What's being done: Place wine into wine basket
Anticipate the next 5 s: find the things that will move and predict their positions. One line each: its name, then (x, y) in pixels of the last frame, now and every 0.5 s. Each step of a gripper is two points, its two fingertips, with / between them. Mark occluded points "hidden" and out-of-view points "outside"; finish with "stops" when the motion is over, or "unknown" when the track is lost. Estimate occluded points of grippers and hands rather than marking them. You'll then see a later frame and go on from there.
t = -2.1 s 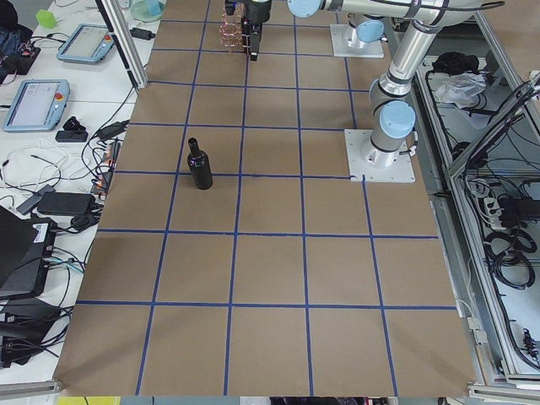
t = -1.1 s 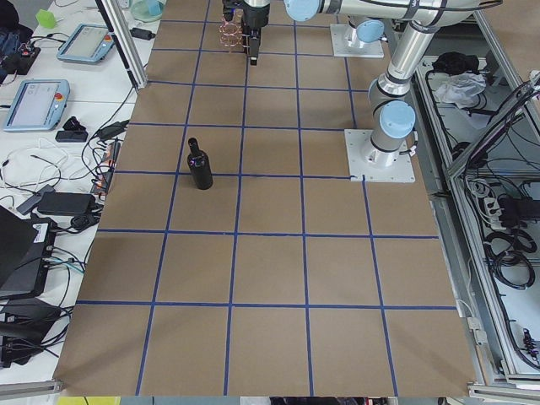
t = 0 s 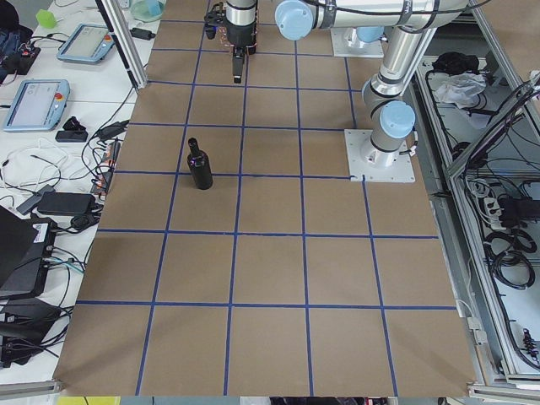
dark wine bottle: (199, 166) (199, 166) (199, 166) (199, 166) (199, 166) (199, 166) (200, 165) (207, 133) (218, 99) (242, 78) (253, 76)
robot's left gripper: (237, 83)/(239, 65) (212, 112)/(216, 92) (194, 141)/(197, 119) (191, 153)/(195, 131) (192, 156)/(196, 136) (194, 154)/(196, 146) (195, 152)/(197, 144) (198, 117)/(200, 110) (216, 80)/(216, 73) (244, 59)/(243, 53) (261, 56)/(261, 50)

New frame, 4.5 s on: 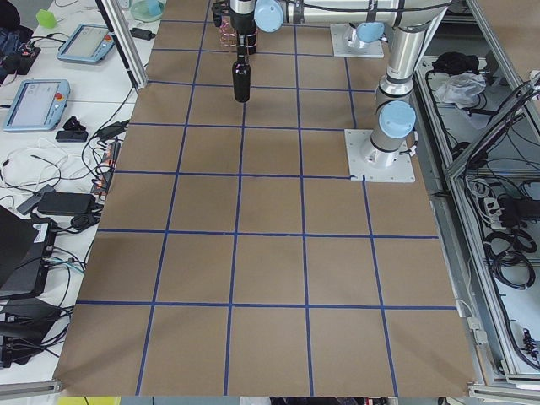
dark wine bottle: (241, 78) (252, 76) (263, 74) (270, 74) stops
robot's left gripper: (243, 59)/(242, 53) (261, 56)/(260, 50) (267, 57)/(267, 51) (268, 58)/(268, 52) (267, 55)/(267, 41) (249, 41)/(248, 24) (228, 64)/(227, 45) (228, 88)/(226, 68) (233, 93)/(230, 73) (241, 93)/(237, 72) (246, 91)/(243, 70)
robot's right gripper: outside outside outside outside outside outside outside outside (273, 32)/(273, 18) (274, 51)/(274, 36) (273, 54)/(273, 39)

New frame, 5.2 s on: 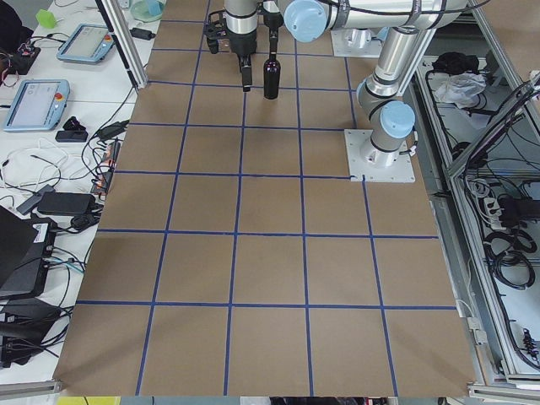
dark wine bottle: (272, 75) (272, 75) (271, 71) (270, 67) (269, 63) hidden hidden hidden hidden hidden hidden
robot's left gripper: (247, 91)/(243, 71) (249, 92)/(245, 72) (252, 92)/(248, 72) (252, 93)/(248, 73) (252, 93)/(248, 73) (251, 93)/(247, 73) (250, 85)/(247, 66) (250, 76)/(248, 57) (249, 70)/(248, 52) stops
robot's right gripper: (271, 56)/(272, 41) (270, 59)/(271, 45) (269, 59)/(269, 49) (270, 57)/(270, 52) (268, 47)/(268, 42) outside outside outside outside outside outside

